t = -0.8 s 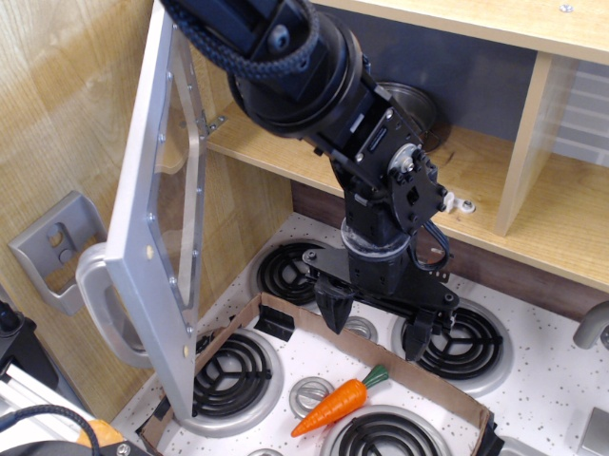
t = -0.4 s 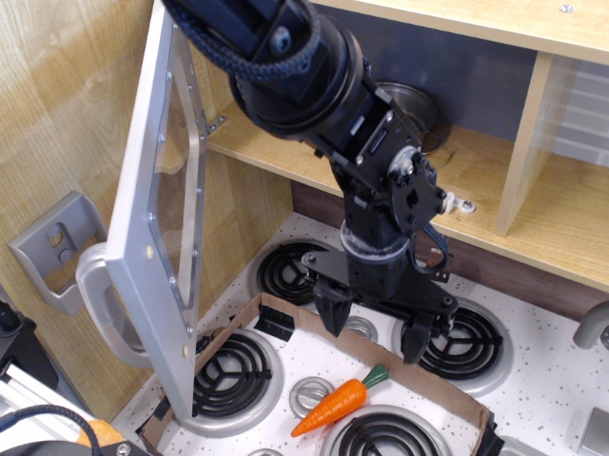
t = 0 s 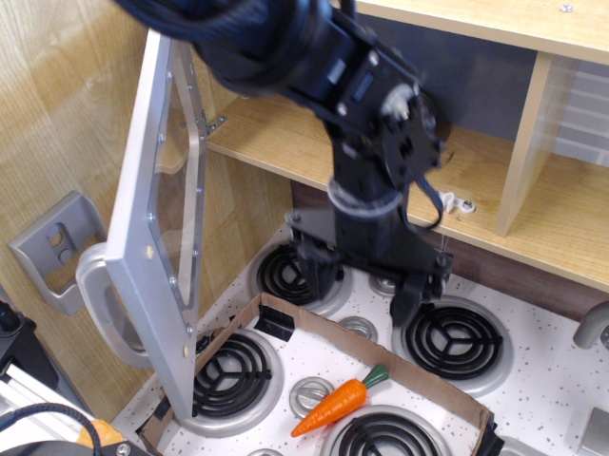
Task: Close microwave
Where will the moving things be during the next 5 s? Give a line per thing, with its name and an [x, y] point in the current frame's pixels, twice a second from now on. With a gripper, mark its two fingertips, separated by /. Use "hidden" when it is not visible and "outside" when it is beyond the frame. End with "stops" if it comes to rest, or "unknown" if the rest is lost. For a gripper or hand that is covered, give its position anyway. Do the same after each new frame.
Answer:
grey microwave door: [164, 193] [164, 193] [164, 193] [164, 193] [164, 193] [170, 192] [200, 189] [245, 176] [299, 155] [333, 138] [349, 123]
black robot gripper: [320, 298]/[400, 327] [253, 208]/[337, 237] [180, 155]/[265, 192] [110, 128]/[194, 171] [61, 130]/[145, 178] [33, 140]/[116, 189] [68, 160]/[147, 205] [135, 163]/[209, 203] [224, 155]/[294, 188] [291, 143]/[358, 172] [333, 124]/[399, 152]

